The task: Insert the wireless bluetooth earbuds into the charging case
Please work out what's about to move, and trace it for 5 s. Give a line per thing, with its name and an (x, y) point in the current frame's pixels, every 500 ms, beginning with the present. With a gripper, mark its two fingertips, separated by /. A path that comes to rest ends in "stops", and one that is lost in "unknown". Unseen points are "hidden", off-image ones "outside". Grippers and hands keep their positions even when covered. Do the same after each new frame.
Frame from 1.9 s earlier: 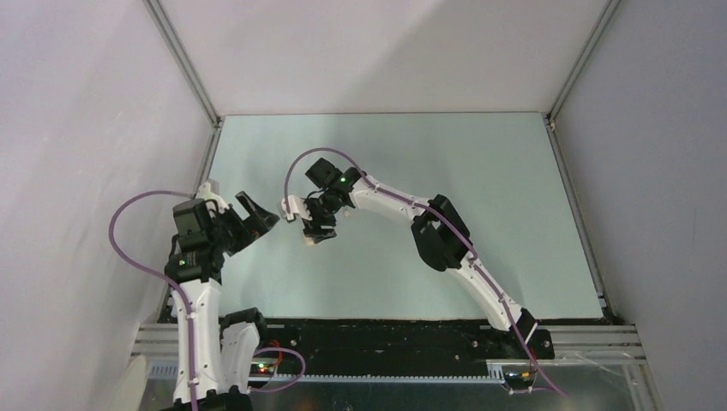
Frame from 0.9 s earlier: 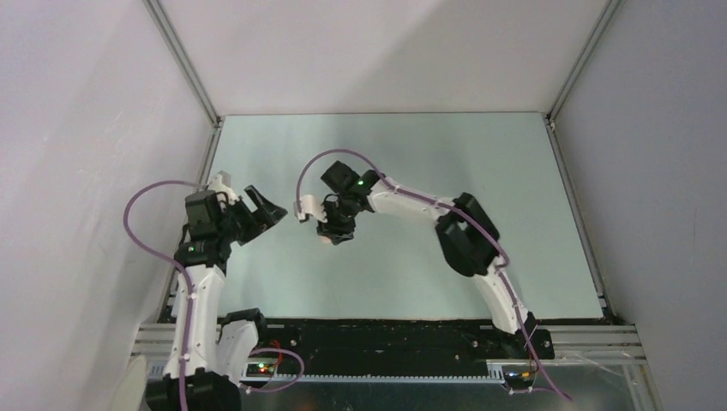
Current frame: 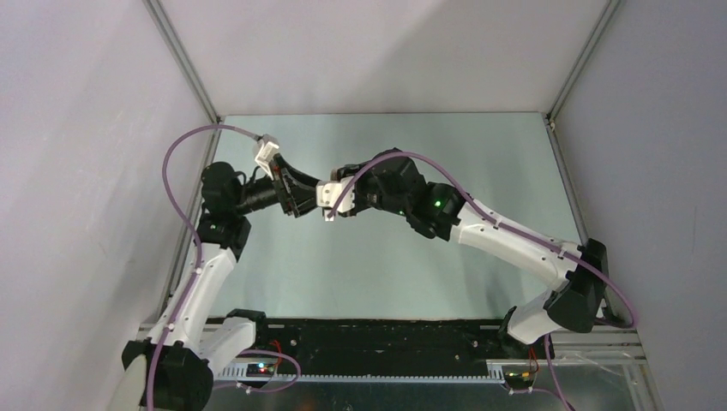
beige charging case: (338, 176) (336, 176) (335, 176) (342, 191) (343, 204) (341, 207) (344, 206) (340, 197) (329, 176) (319, 164) (309, 152)
robot's left gripper: (327, 184)/(333, 195) (336, 184)/(340, 190) (339, 183)/(341, 185) (342, 188)/(343, 192) (340, 207)/(341, 213) (342, 209)/(342, 216) (341, 207)/(342, 215) (342, 204)/(344, 211) (328, 179)/(330, 184) (311, 156)/(314, 160) (300, 149)/(302, 152)
robot's right gripper: (346, 186)/(345, 168) (341, 189)/(340, 171) (342, 187)/(341, 169) (350, 208)/(351, 167) (353, 215)/(356, 179) (344, 218)/(348, 188) (345, 195)/(352, 166) (346, 190)/(353, 160) (387, 172)/(397, 148) (401, 191)/(407, 181) (431, 203)/(432, 191)

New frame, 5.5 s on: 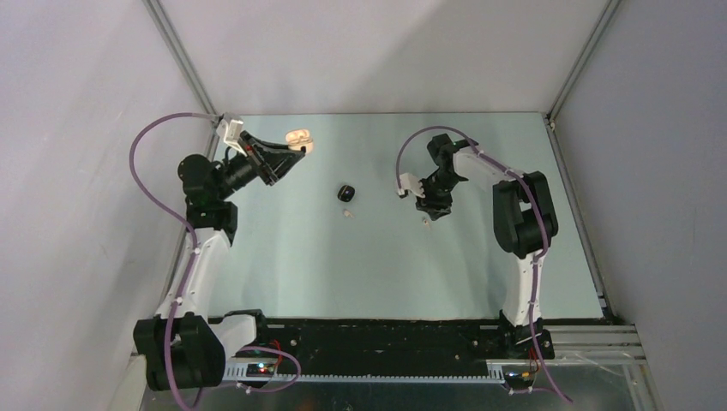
beige charging case: (300, 141) (300, 143) (297, 140) (296, 140) (295, 140) (296, 140) (302, 143) (331, 158) (350, 177) (347, 185) (344, 185)
small white earbud: (426, 220) hidden (426, 220) (426, 220) (426, 221) (427, 223) (427, 224) hidden (367, 176) (344, 176) (339, 178)
robot's left gripper: (299, 148)/(302, 151) (300, 150)/(303, 152) (297, 148)/(300, 151) (296, 148)/(299, 150) (296, 148)/(299, 150) (296, 148)/(299, 151) (298, 152)/(302, 154) (331, 164)/(333, 168) (349, 183)/(349, 189) (345, 189)/(346, 196) (344, 186)/(344, 193)
robot's right gripper: (432, 219)/(429, 208) (426, 222)/(423, 212) (411, 218)/(414, 206) (419, 223)/(424, 212) (423, 224)/(428, 216) (424, 226)/(428, 220) (425, 222)/(425, 222) (408, 157)/(408, 157) (366, 175)/(366, 174) (341, 174)/(341, 174) (336, 179)/(336, 178)

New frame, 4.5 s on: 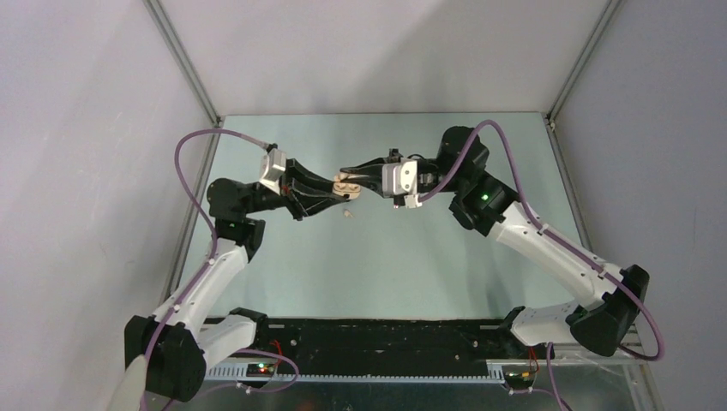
beige charging case: (346, 186) (344, 185) (344, 186) (343, 187) (342, 184) (342, 184) (343, 184) (343, 184) (326, 171) (291, 160) (289, 170)
robot's left gripper: (345, 189)/(346, 196) (344, 186)/(344, 193) (344, 188)/(344, 195) (343, 188)/(344, 195) (341, 186)/(342, 193) (342, 188)/(342, 194) (341, 189)/(342, 196) (341, 189)/(342, 196) (328, 176)/(330, 182) (290, 168)/(294, 172) (289, 178)/(293, 181)
robot's right gripper: (340, 175)/(340, 174) (336, 179)/(336, 178) (336, 179)/(336, 179) (334, 181)/(334, 181) (334, 180)/(334, 180) (333, 182)/(333, 182) (333, 189)/(332, 175) (336, 194)/(334, 174) (352, 154)/(355, 129) (366, 165)/(368, 156) (354, 206)/(351, 193)

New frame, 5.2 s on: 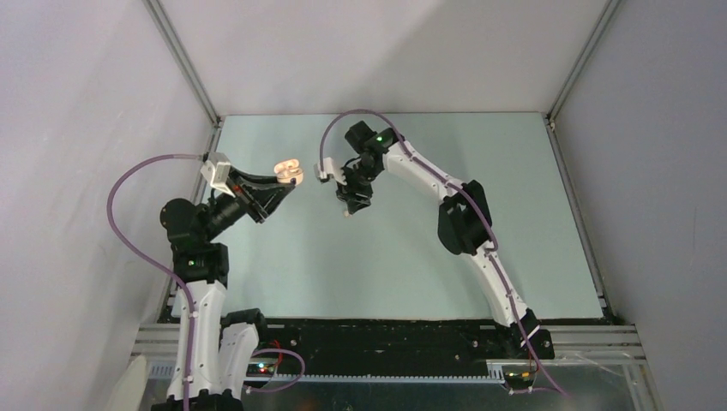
beige charging case: (289, 173) (289, 173) (289, 173) (289, 173) (289, 171) (294, 158) (308, 158) (310, 162) (308, 165) stops
small white earbud: (346, 212) hidden hidden hidden hidden hidden (338, 144) (319, 147) (316, 154) (314, 159) (314, 162)
robot's left gripper: (288, 178)/(292, 182) (288, 179)/(292, 182) (288, 179)/(292, 182) (288, 179)/(292, 182) (288, 178)/(292, 182) (294, 166)/(297, 168) (313, 163)/(316, 168) (310, 169)/(313, 174) stops
robot's right gripper: (351, 212)/(348, 200) (347, 216)/(345, 206) (346, 217)/(343, 209) (347, 219)/(345, 212) (346, 215)/(346, 215) (359, 188)/(359, 188) (335, 134)/(335, 134) (316, 145)/(316, 145) (316, 150)/(316, 150) (314, 157)/(314, 157) (315, 159)/(315, 159)

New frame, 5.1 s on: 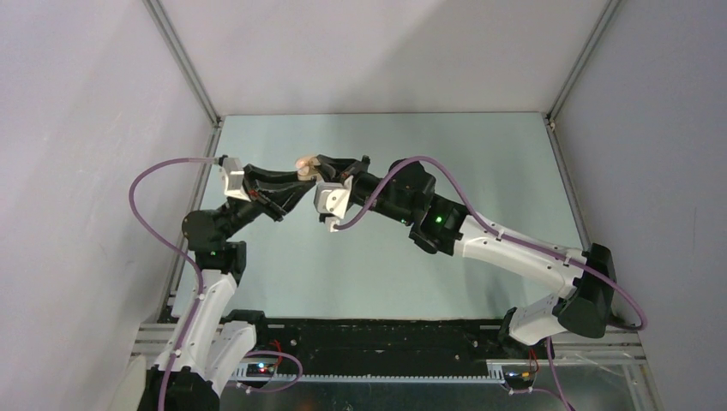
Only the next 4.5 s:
beige charging case: (308, 168) (309, 172) (311, 174) (313, 176) (316, 180) (317, 178) (346, 188) (383, 202) stops
robot's left gripper: (310, 174)/(313, 179) (310, 178)/(314, 183) (310, 181)/(313, 186) (314, 183)/(316, 188) (317, 187)/(319, 193) (317, 184)/(319, 188) (346, 199)/(348, 199) (383, 205)/(387, 203) (371, 213)/(390, 203) (326, 159)/(356, 159)
robot's right gripper: (316, 161)/(316, 161) (312, 172)/(313, 161) (313, 181)/(315, 149) (334, 197)/(338, 157) (320, 208)/(323, 170) (330, 218)/(332, 175) (415, 203)/(435, 170) (440, 202)/(466, 175) (445, 200)/(473, 176) (435, 183)/(463, 164)

